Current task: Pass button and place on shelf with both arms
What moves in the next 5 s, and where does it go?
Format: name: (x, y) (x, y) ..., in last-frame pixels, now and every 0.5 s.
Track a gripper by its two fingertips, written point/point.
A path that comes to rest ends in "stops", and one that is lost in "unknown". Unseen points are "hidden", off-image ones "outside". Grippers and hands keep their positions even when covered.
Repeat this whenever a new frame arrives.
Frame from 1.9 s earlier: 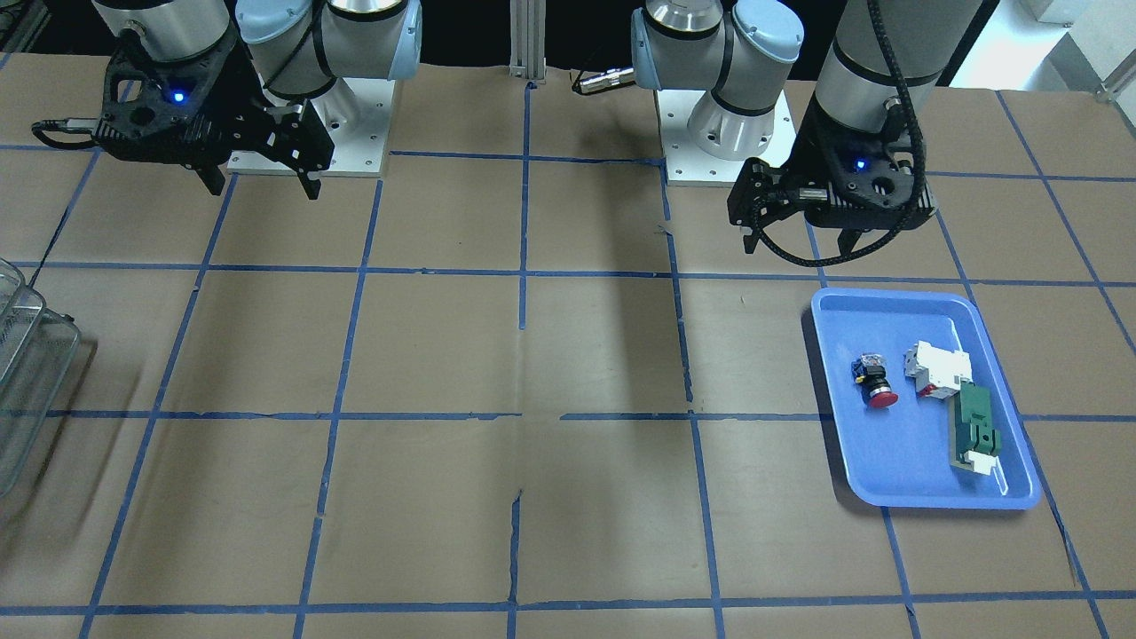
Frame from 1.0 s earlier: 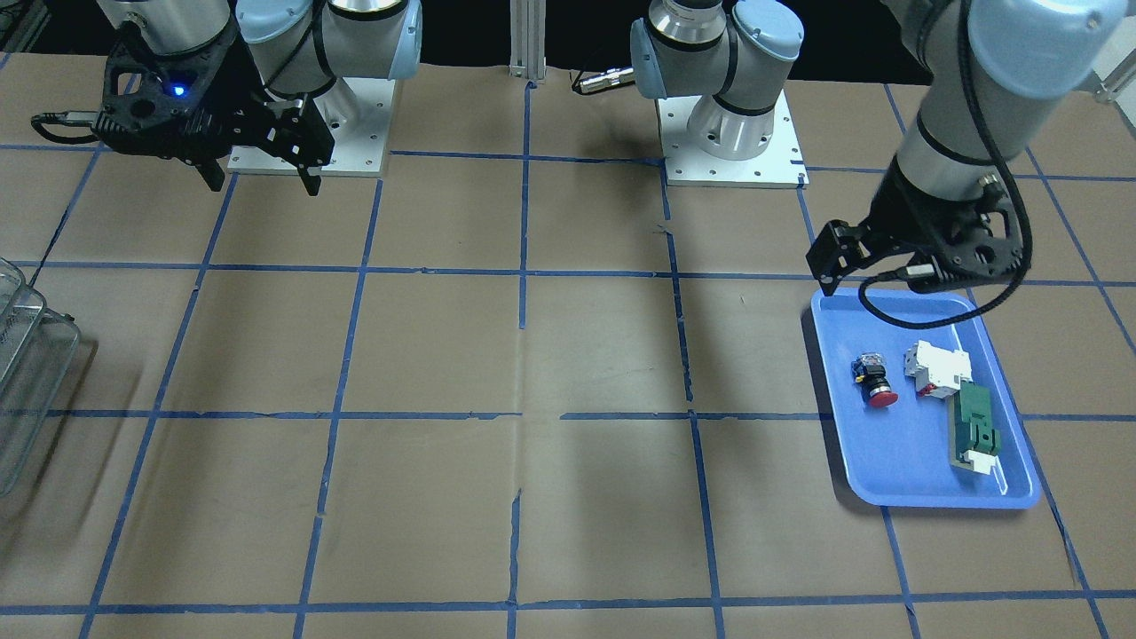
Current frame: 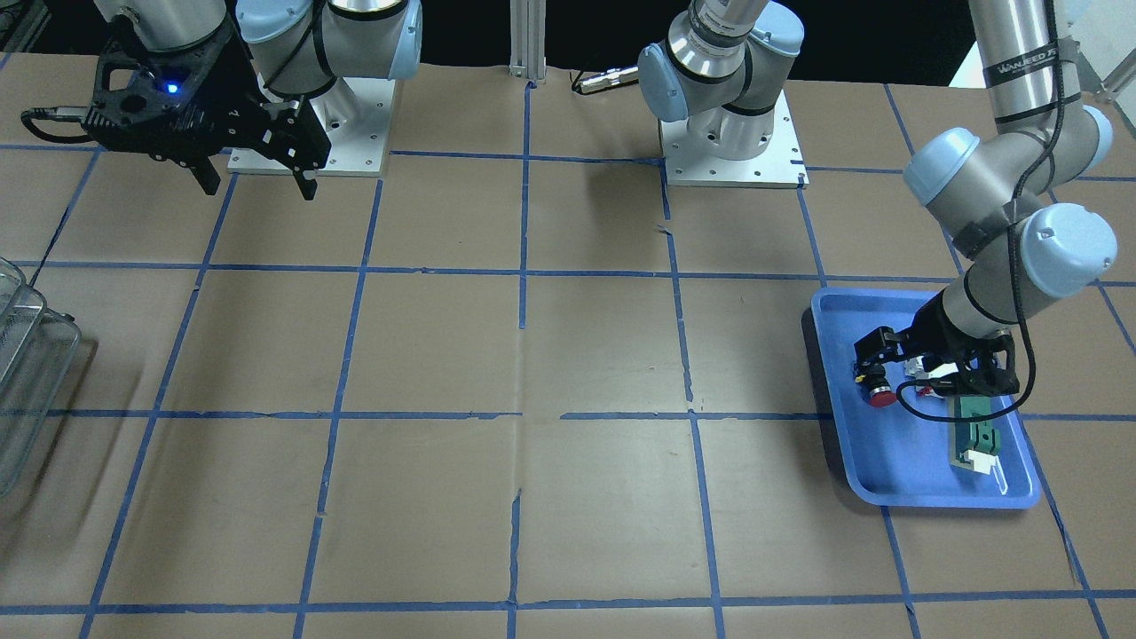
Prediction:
red push button: (875, 380) (875, 380) (878, 382) (885, 390) (787, 406) (682, 423) (583, 400) (486, 362) (389, 323) (370, 314) (361, 308)
robot's left gripper: (911, 368)/(853, 369) (890, 371)/(839, 372) (881, 374)/(856, 372) (898, 393)/(873, 381) (848, 439)/(828, 415) (676, 450)/(666, 420) (530, 413)/(523, 381) (437, 367)/(432, 335) (405, 352)/(402, 321) (385, 346)/(384, 316) (379, 341)/(378, 310)
robot's right gripper: (307, 198)/(217, 192) (303, 195)/(212, 188) (302, 195)/(211, 188) (301, 195)/(210, 188) (297, 197)/(206, 189) (253, 210)/(167, 198) (227, 233)/(156, 217) (260, 265)/(230, 234) (246, 318)/(253, 262) (287, 329)/(296, 265) (315, 353)/(325, 287)

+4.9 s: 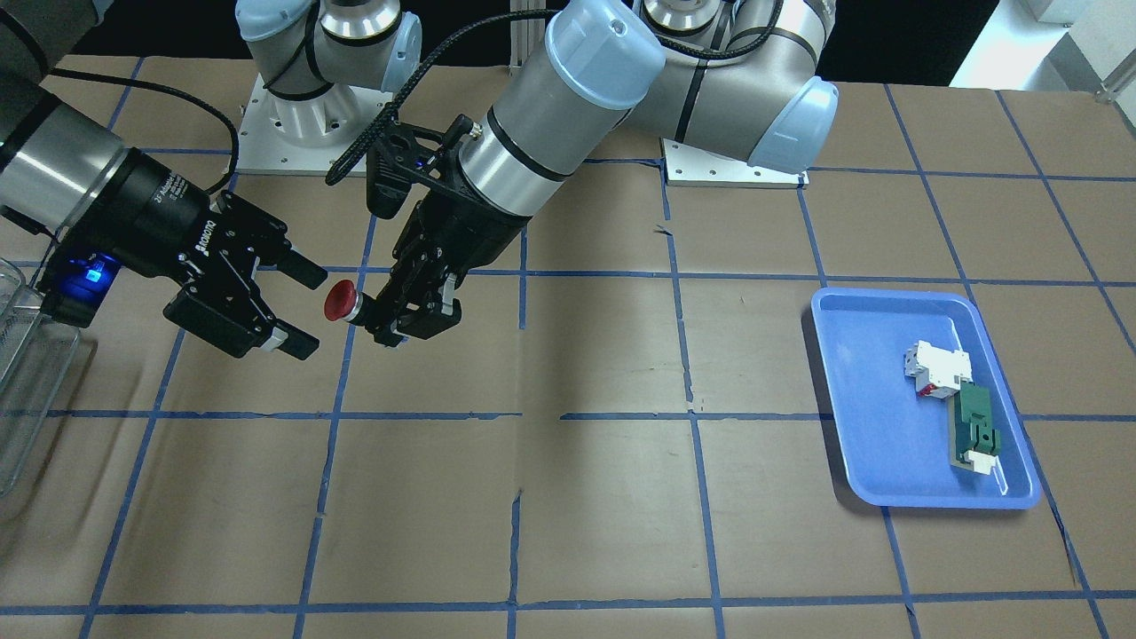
red push button: (360, 309) (361, 306) (363, 303) (364, 300) (364, 300) (364, 300) (330, 309) (295, 319) (261, 328) hidden hidden
robot's left gripper: (379, 342)/(378, 312) (378, 335)/(376, 305) (379, 331)/(377, 301) (381, 331)/(379, 301) (381, 332)/(379, 302) (381, 335)/(380, 304) (382, 336)/(380, 305) (396, 349)/(390, 280) (465, 353)/(445, 280) (621, 360)/(572, 291) (733, 305)/(672, 247)
robot's right gripper: (312, 349)/(321, 284) (330, 351)/(338, 283) (341, 345)/(348, 276) (345, 340)/(351, 269) (349, 339)/(354, 272) (358, 330)/(361, 285) (363, 322)/(365, 292) (358, 324)/(360, 294) (273, 340)/(274, 314) (99, 329)/(80, 311) outside

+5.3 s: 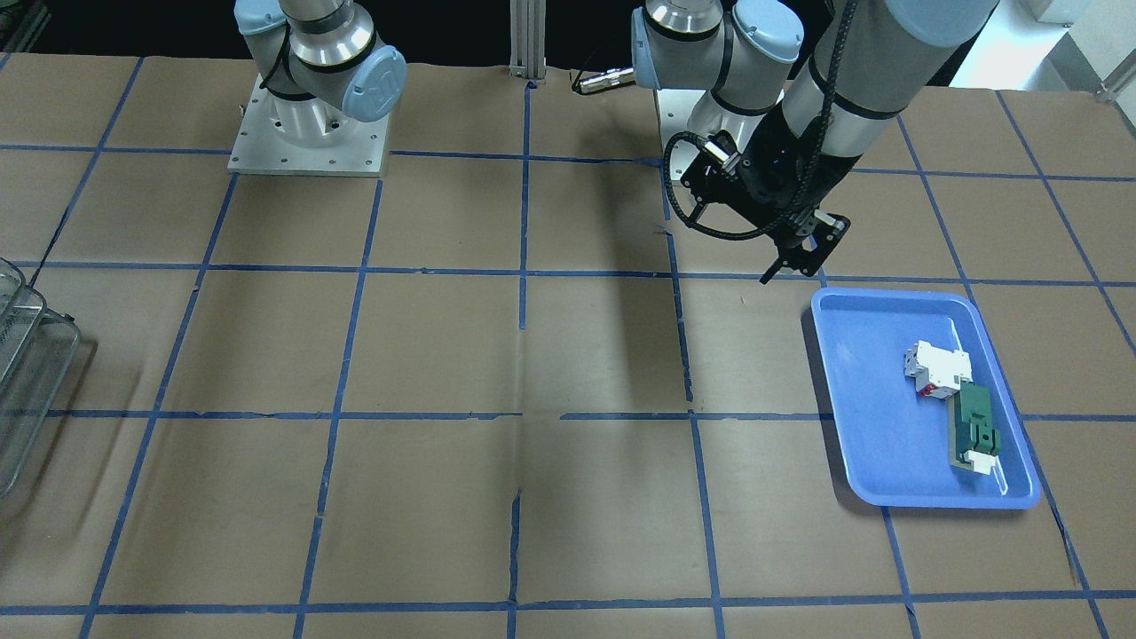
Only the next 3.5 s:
robot's left gripper: (767, 270)/(697, 223) (809, 242)/(725, 224) (816, 238)/(734, 239) stops
robot's right gripper: outside outside outside outside outside (204, 216)/(113, 212) (278, 183)/(189, 178) (313, 166)/(225, 165)

